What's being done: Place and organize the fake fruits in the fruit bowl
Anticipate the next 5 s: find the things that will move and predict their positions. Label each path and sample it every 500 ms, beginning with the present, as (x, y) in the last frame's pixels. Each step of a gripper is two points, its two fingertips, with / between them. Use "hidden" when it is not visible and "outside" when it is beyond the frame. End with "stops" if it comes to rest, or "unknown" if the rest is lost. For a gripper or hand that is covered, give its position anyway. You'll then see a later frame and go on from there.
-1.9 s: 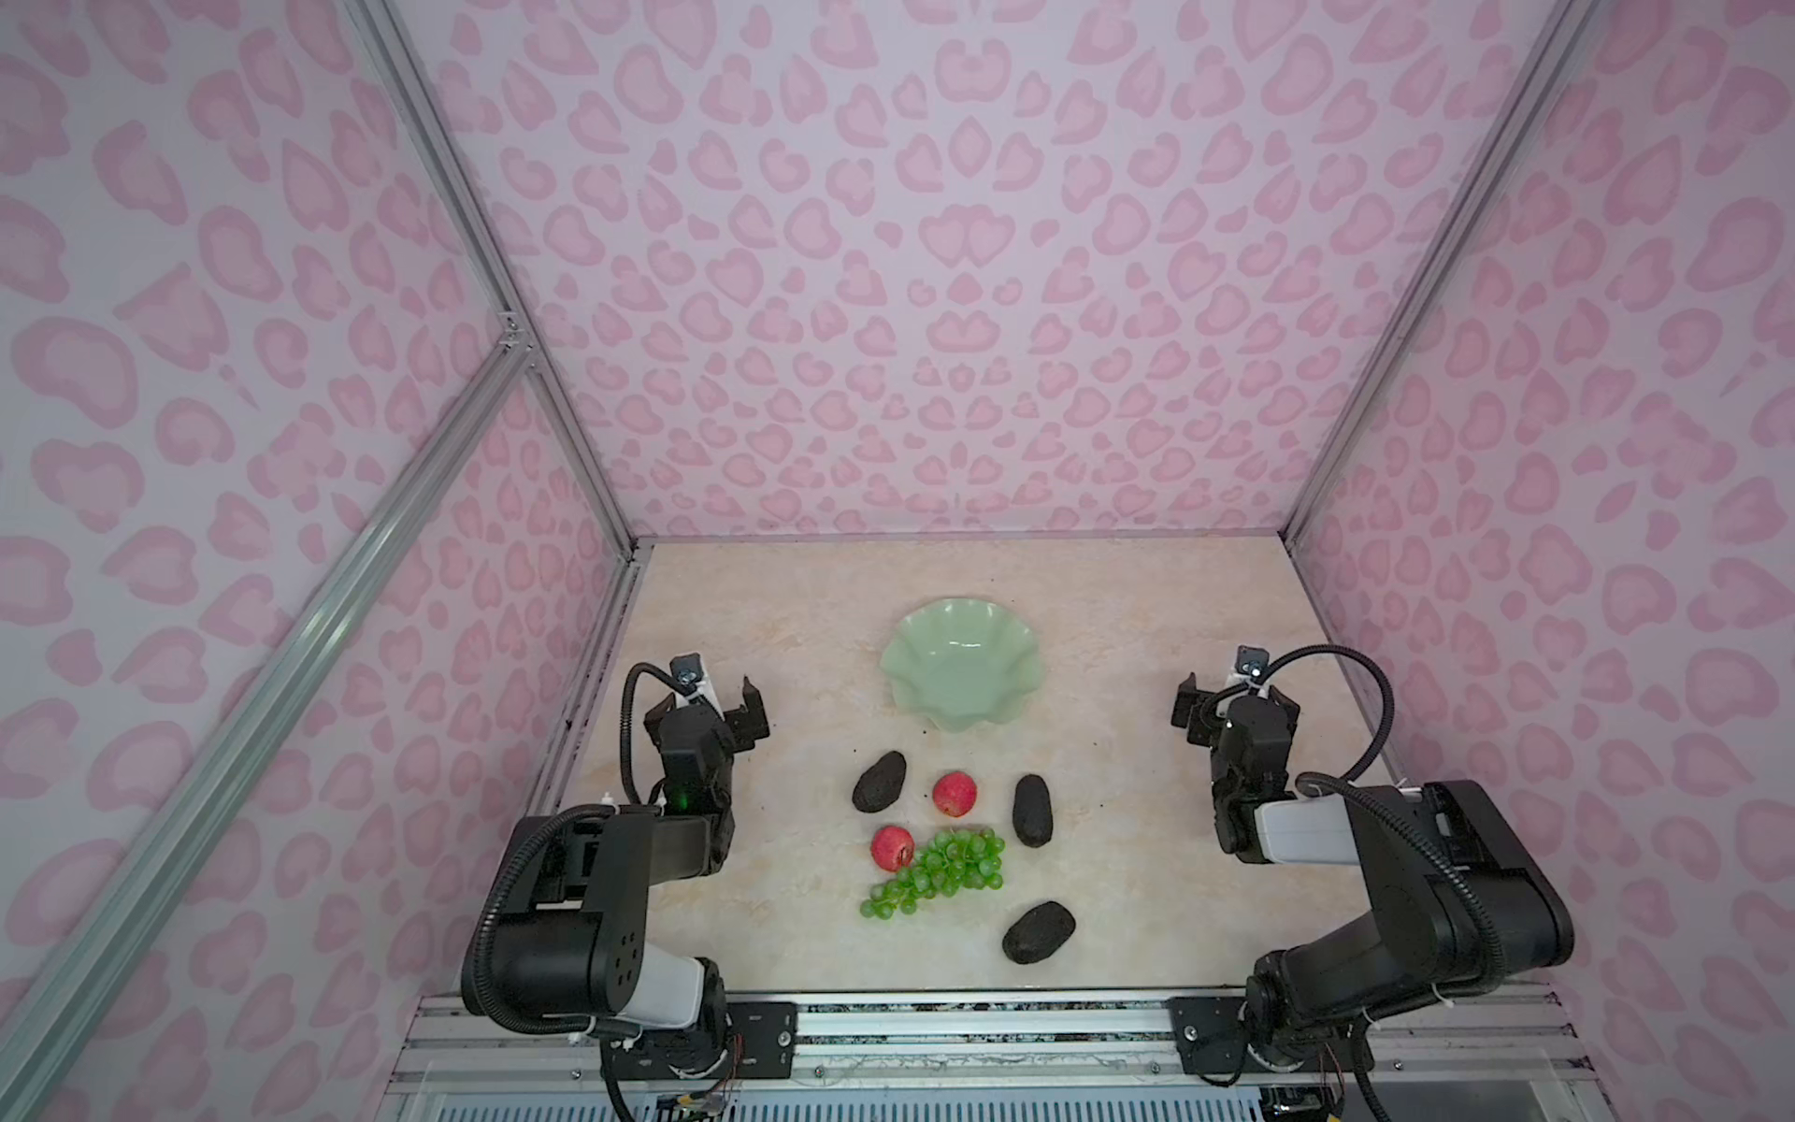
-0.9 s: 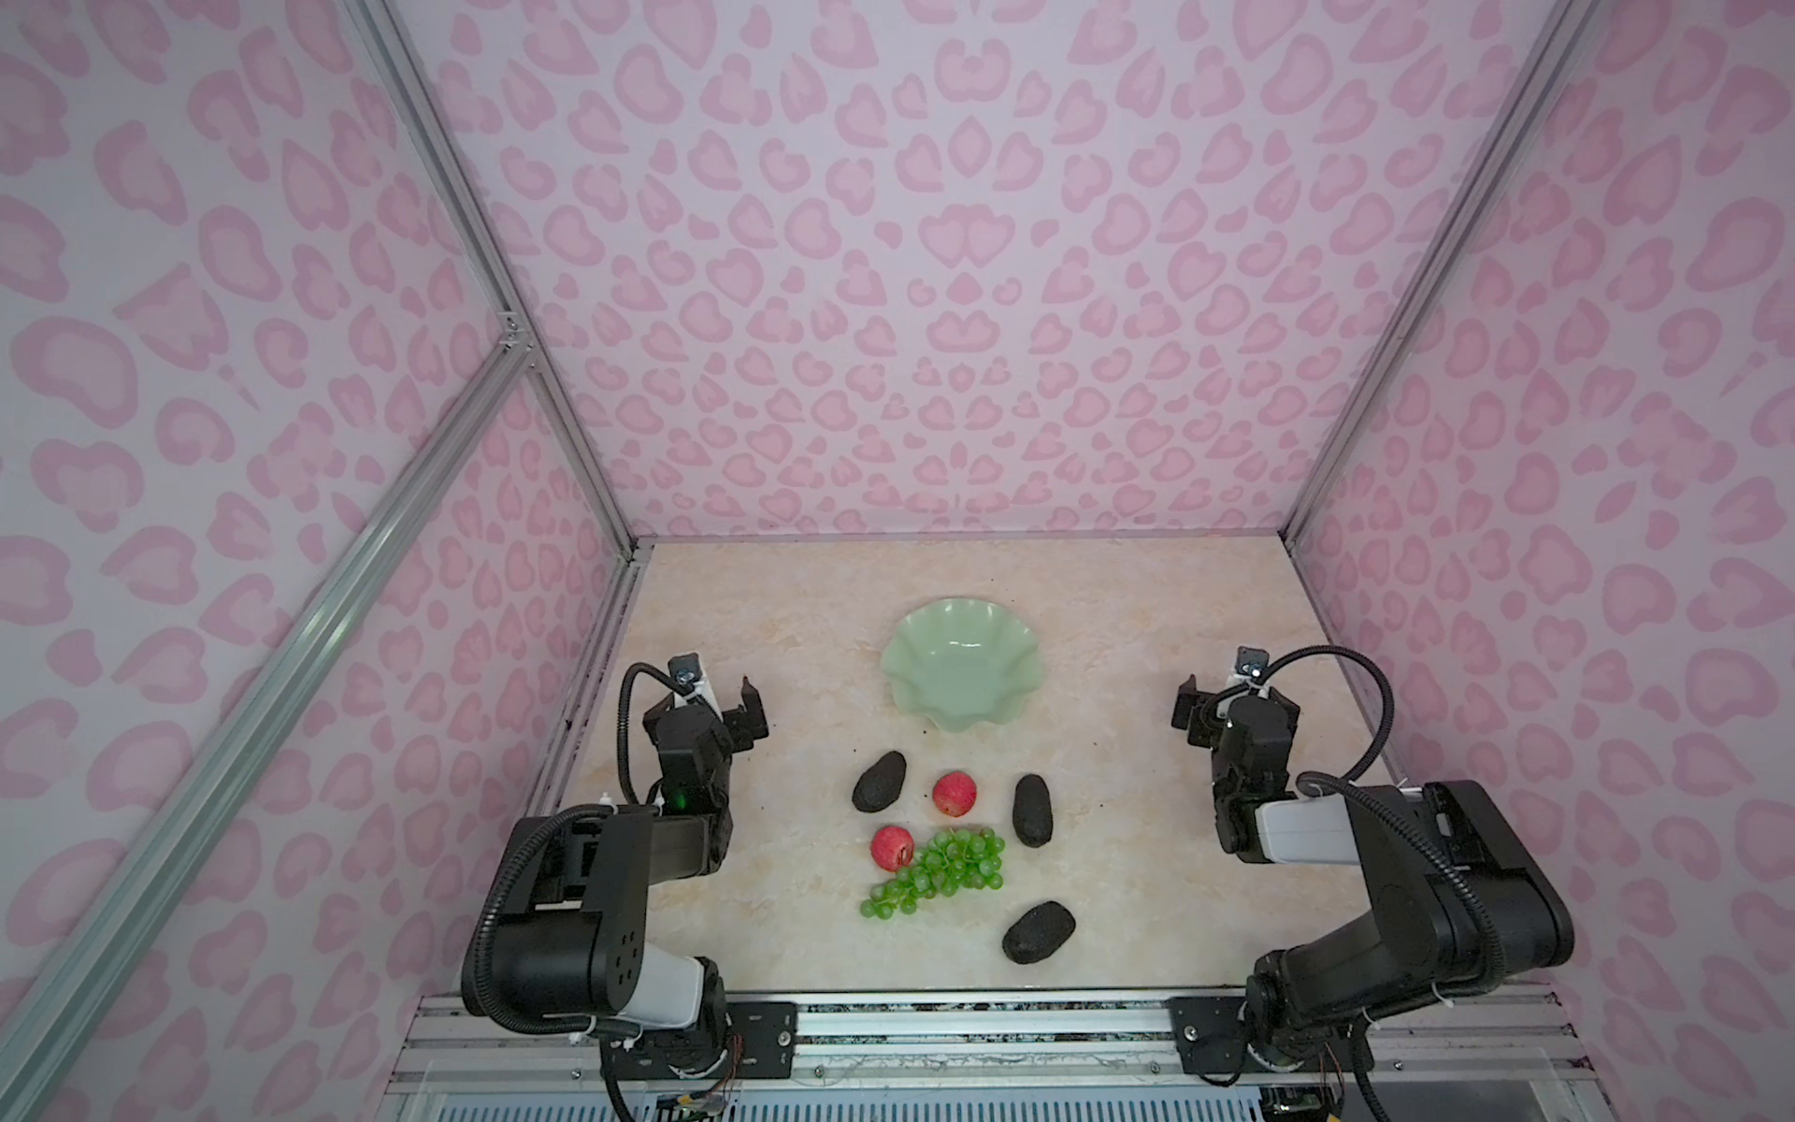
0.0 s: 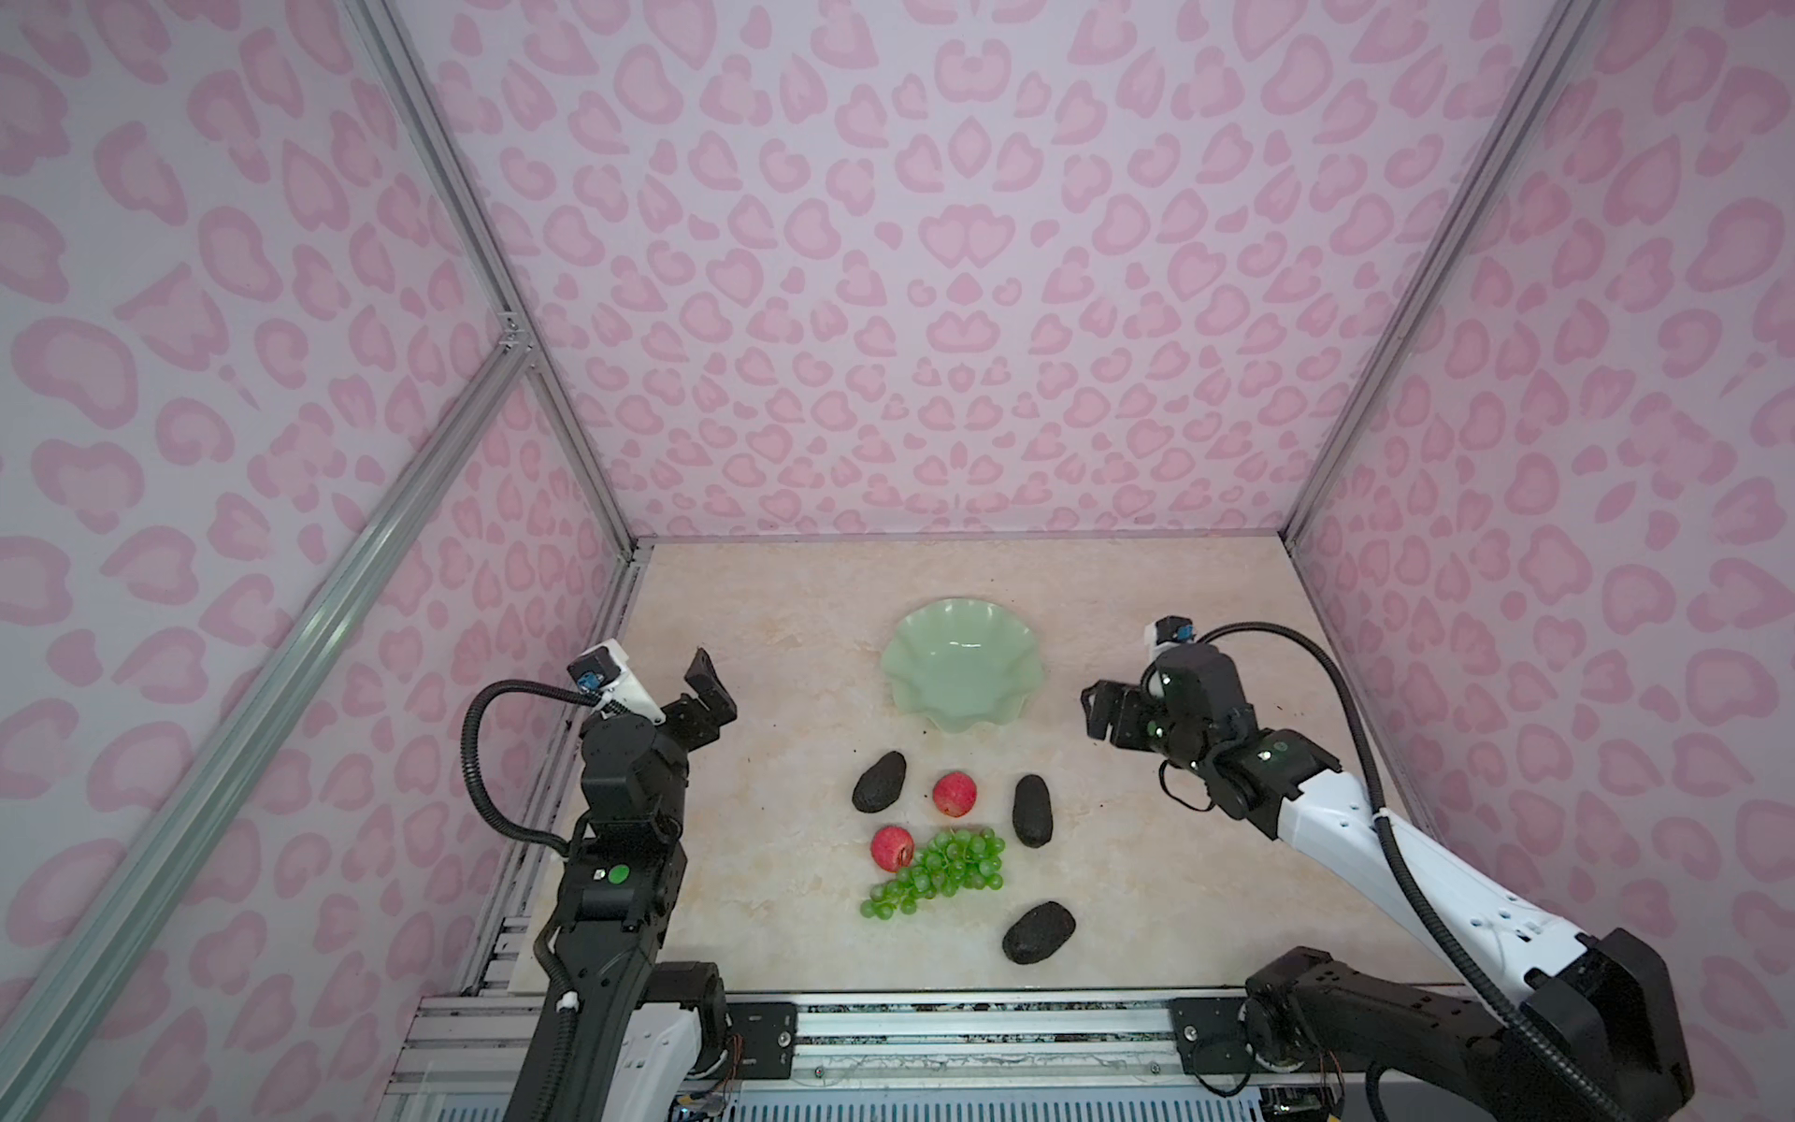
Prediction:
dark avocado: (1032, 811) (1032, 811) (1032, 811) (1032, 746) (964, 674) (934, 665) stops
dark avocado: (881, 780) (881, 780) (881, 780) (881, 780) (881, 780) (881, 780) (881, 780) (881, 780) (878, 780) (896, 706) (961, 652)
robot's left gripper: (629, 686)/(703, 654) (633, 725)/(709, 691) (635, 734)/(710, 701) (636, 736)/(712, 702) (658, 743)/(730, 713) (705, 768)/(768, 742) (773, 773)/(835, 761) (837, 763)/(897, 774) (864, 776)/(897, 783) (873, 704)/(907, 708) (949, 635)/(981, 639)
robot's right gripper: (1083, 696)/(1146, 705) (1009, 796)/(1066, 797) (1013, 795)/(1052, 797) (1016, 725)/(1046, 726) (931, 625)/(958, 623) (918, 658)/(945, 654) (934, 616)/(984, 614) (1016, 622)/(1076, 625) (1054, 616)/(1112, 624) (1062, 621)/(1116, 632) (1074, 646)/(1129, 657)

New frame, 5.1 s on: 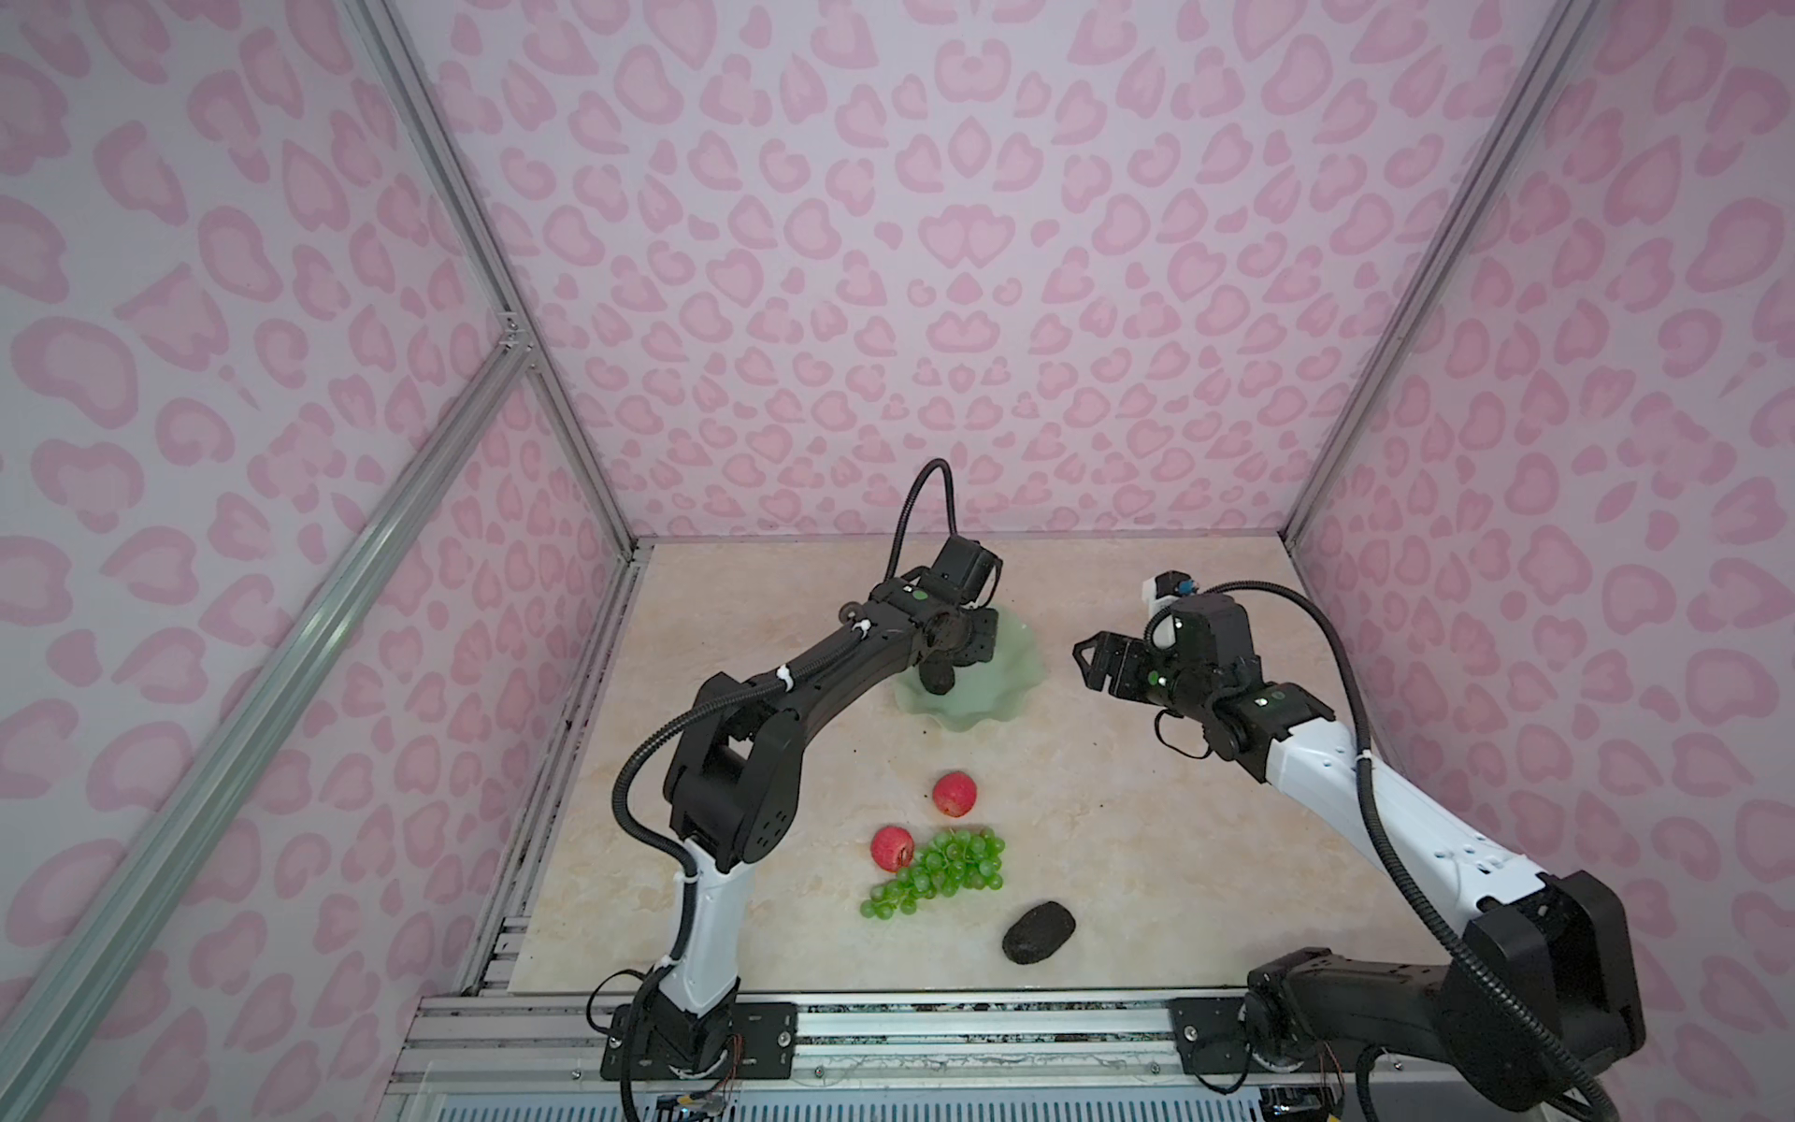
dark avocado: (976, 642) (984, 665) stops
dark avocado: (1038, 931) (1038, 931) (1038, 931) (1038, 931) (1038, 931) (1038, 931) (1035, 933) (1032, 926) (1039, 836) (1013, 711) (967, 676)
robot's left gripper: (958, 632)/(990, 637) (960, 651)/(1001, 656) (962, 644)/(1004, 649) (921, 597)/(971, 602) (822, 674)/(883, 674) (735, 733)/(811, 722) (713, 758)/(789, 741) (704, 768)/(778, 747) (700, 774)/(774, 752) (707, 790)/(778, 767) (774, 817)/(837, 799)
robot's right gripper: (1076, 650)/(1130, 661) (1081, 654)/(1135, 667) (1083, 655)/(1135, 667) (1054, 745)/(1109, 748) (1066, 872)/(1124, 871) (1033, 922)/(1092, 927) (1011, 921)/(1066, 930) (1018, 899)/(1047, 905) (1036, 806)/(1058, 808) (991, 669)/(1013, 665) (952, 656)/(971, 651)

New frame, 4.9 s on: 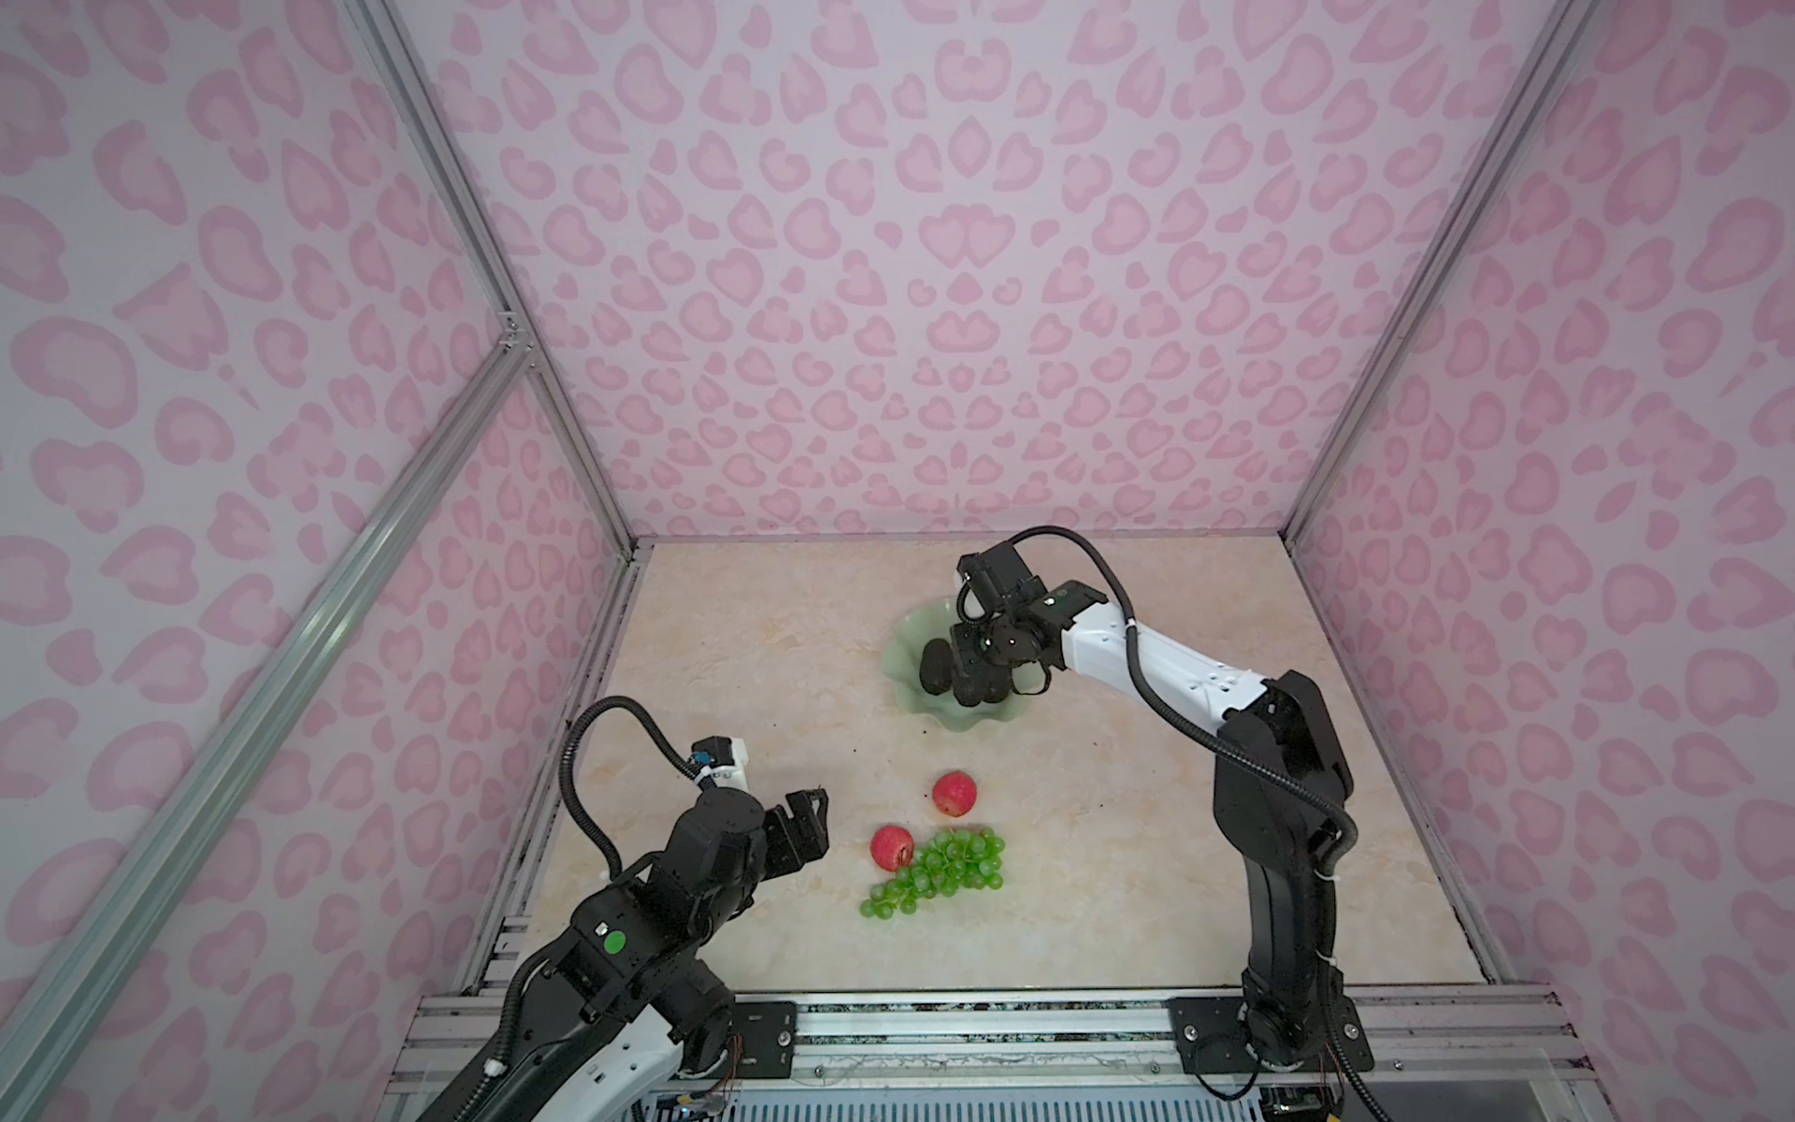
round red fruit: (892, 847) (892, 847) (892, 847) (892, 847) hidden hidden hidden (936, 693) stops
robot's left gripper: (760, 814)/(825, 795) (809, 828)/(866, 812) (852, 833)/(909, 823) (865, 832)/(914, 825) (872, 835)/(904, 831) (874, 754)/(906, 751) (928, 671)/(958, 673) (928, 678)/(970, 681) (911, 620)/(965, 622) (791, 689)/(857, 685) (716, 785)/(784, 766)
robot's right gripper: (955, 656)/(974, 652) (944, 646)/(981, 641) (976, 625)/(1032, 618) (1013, 629)/(1070, 627) (1023, 627)/(1078, 627) (1037, 630)/(1092, 632) (1044, 657)/(1099, 659) (1043, 653)/(1097, 656) (1031, 687)/(1084, 685) (958, 794)/(1006, 781) (936, 798)/(979, 790)

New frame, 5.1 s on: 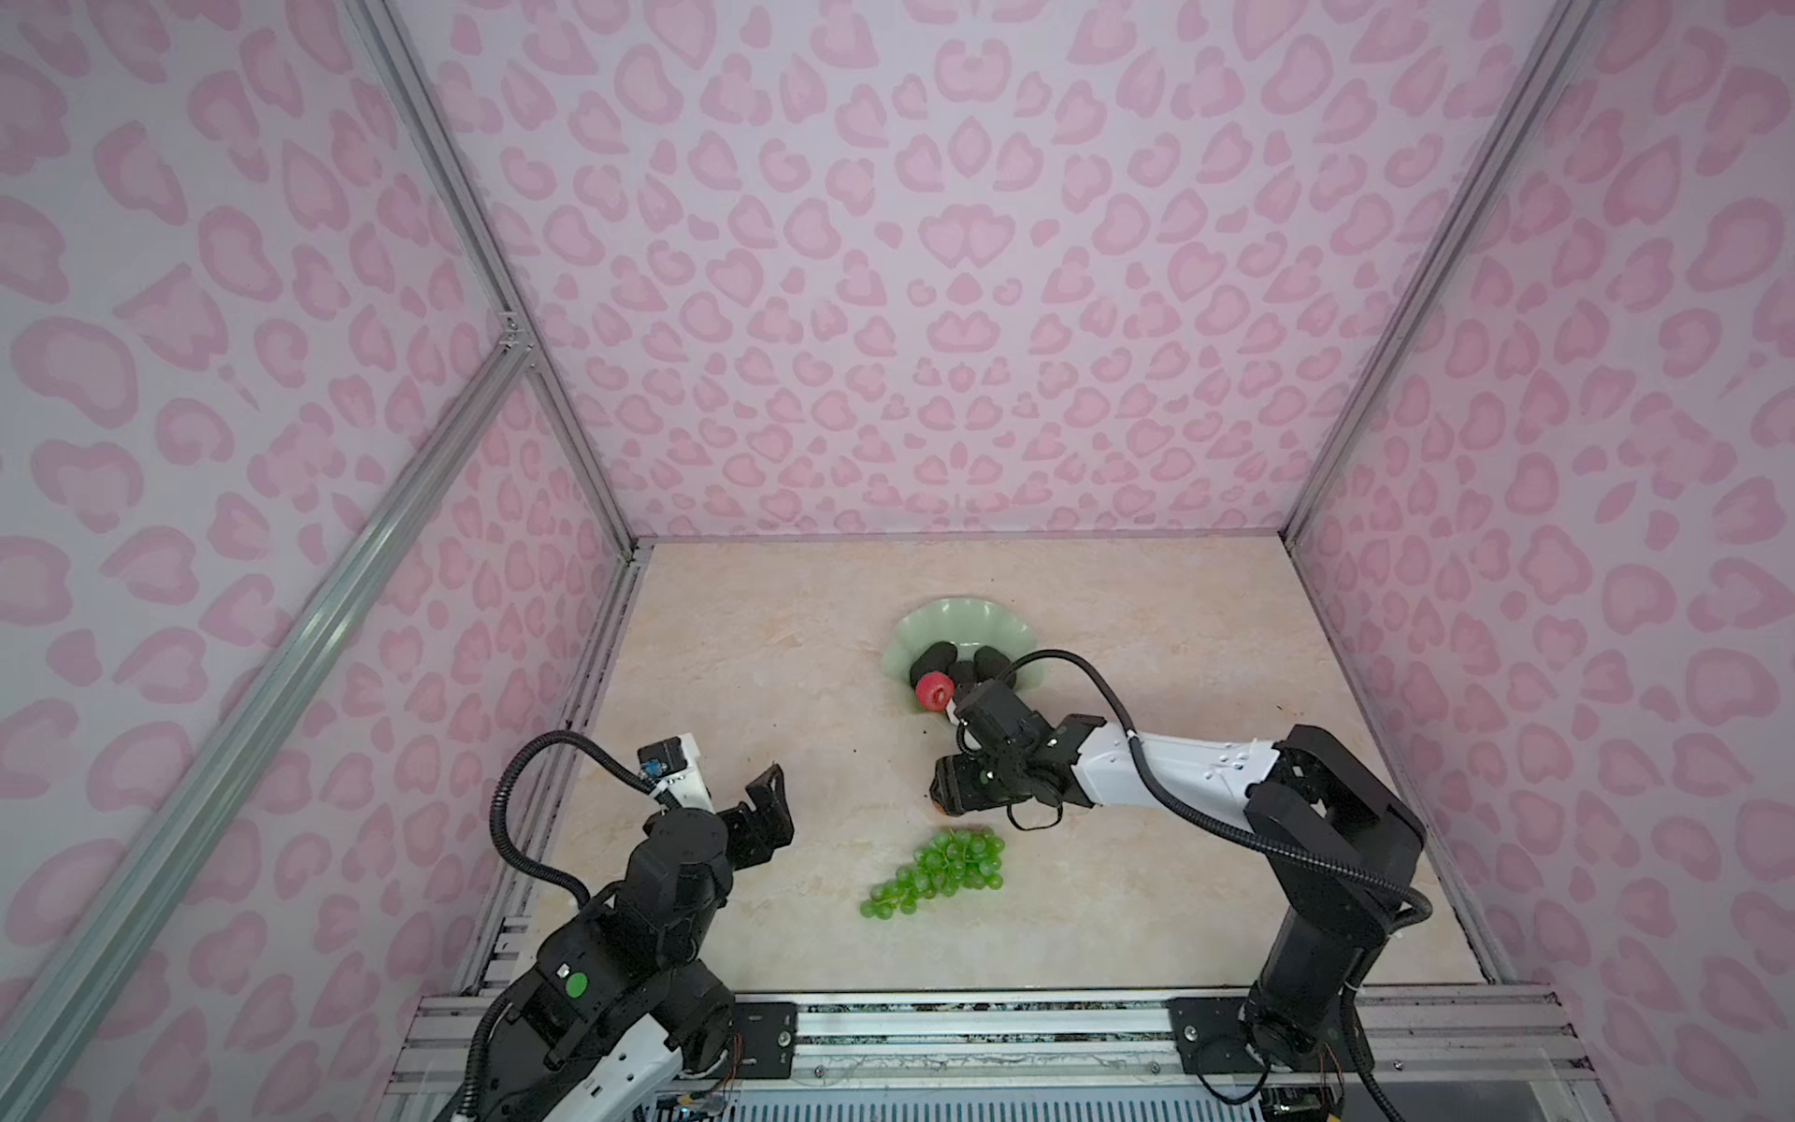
round red fruit: (951, 791) (953, 758) (973, 647) (973, 631) (970, 637) (970, 637) (970, 637) (970, 637) hidden hidden hidden
bunch of green grapes: (940, 870) (940, 870) (940, 870) (940, 870) (940, 870) (940, 870) (942, 872) (965, 803) (974, 692) (984, 662) (981, 662)
robot's left gripper: (710, 789)/(780, 769) (711, 794)/(782, 775) (730, 798)/(800, 783) (789, 811)/(852, 805) (864, 814)/(922, 828) (928, 829)/(982, 861) (951, 849)/(984, 868) (956, 786)/(987, 803) (961, 651)/(993, 664) (976, 630)/(1007, 641) (963, 610)/(1025, 629)
robot's right gripper: (932, 794)/(972, 787) (933, 765)/(958, 760) (957, 617)/(982, 616) (958, 627)/(983, 625) (962, 607)/(1011, 606) (1020, 632)/(1074, 633) (1031, 626)/(1086, 628) (1046, 622)/(1100, 628) (1068, 614)/(1122, 623) (1096, 623)/(1149, 635) (1105, 623)/(1158, 636)

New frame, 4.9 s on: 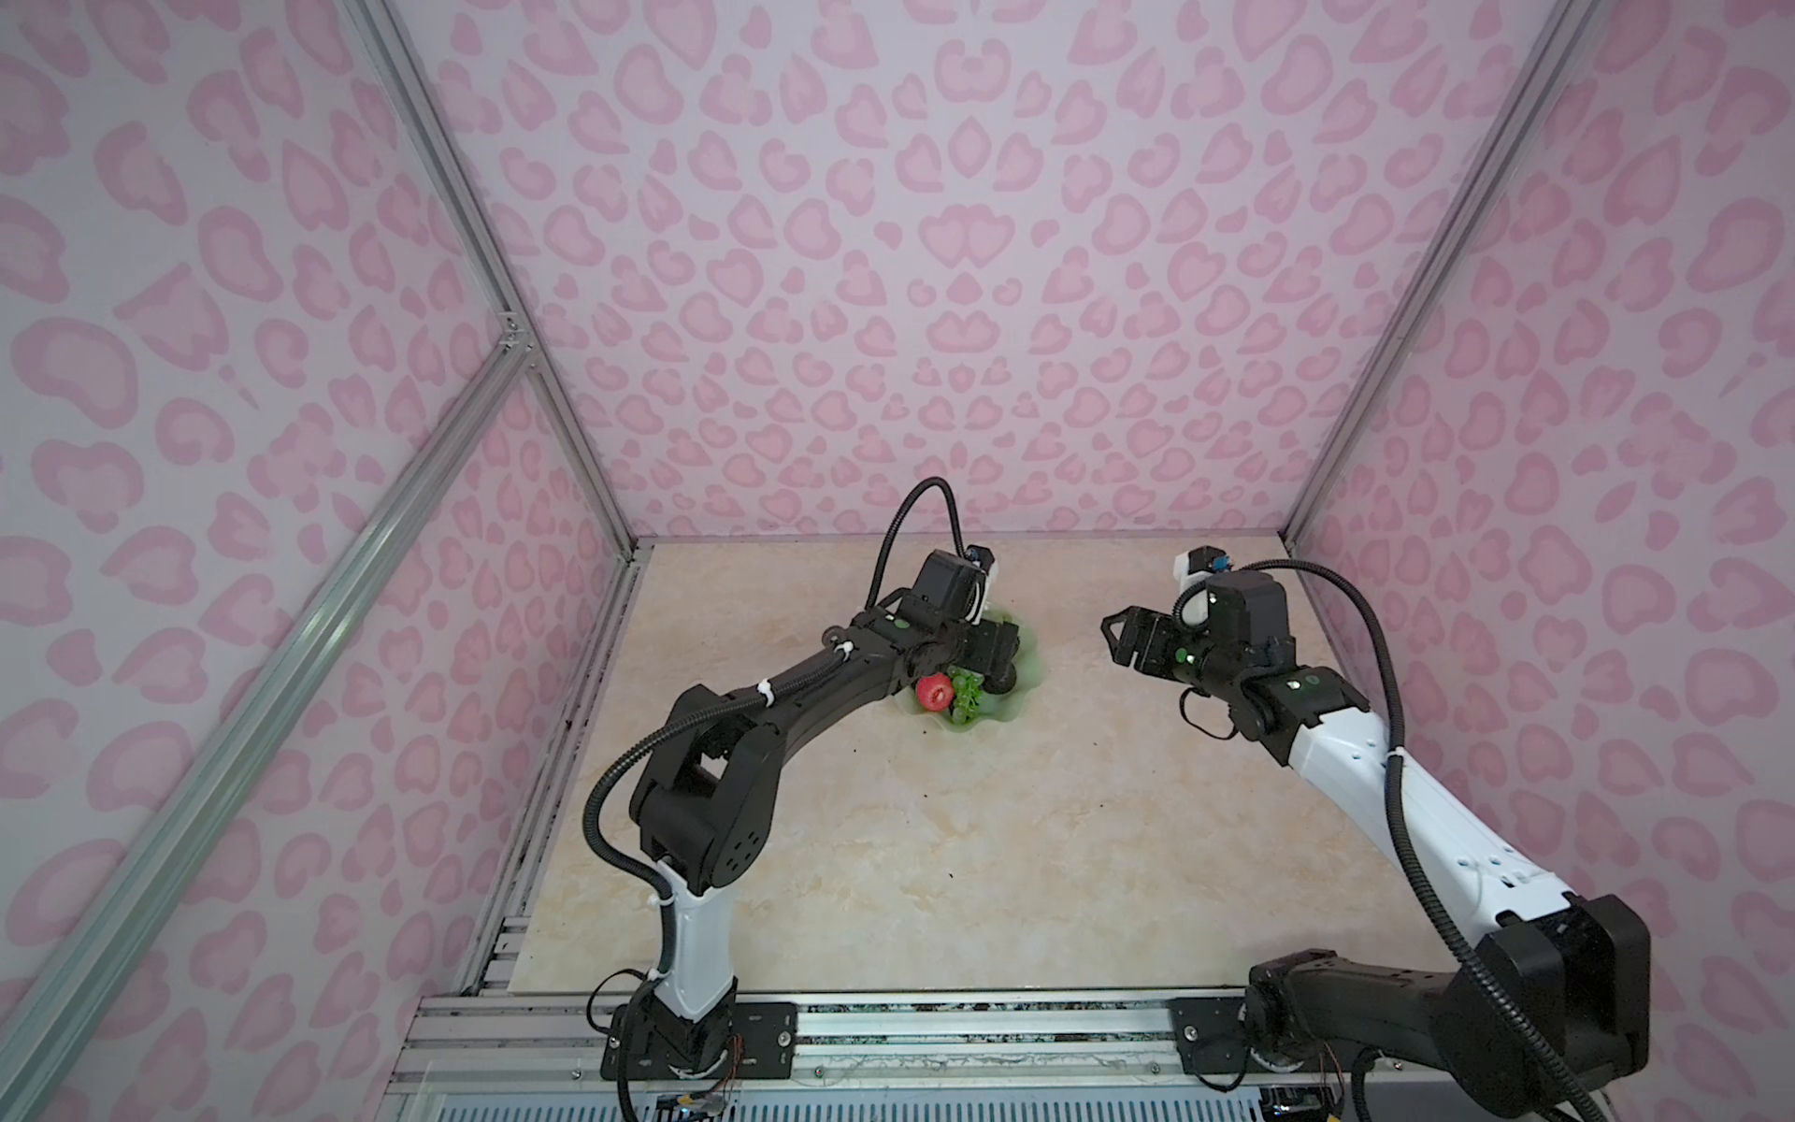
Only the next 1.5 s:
robot's left gripper: (965, 627)/(1019, 644) (865, 579)/(939, 602) (674, 712)/(750, 701) (673, 712)/(743, 699)
robot's right gripper: (1104, 623)/(1157, 637) (1109, 635)/(1172, 646) (1188, 694)/(1265, 709) (1199, 701)/(1273, 714)

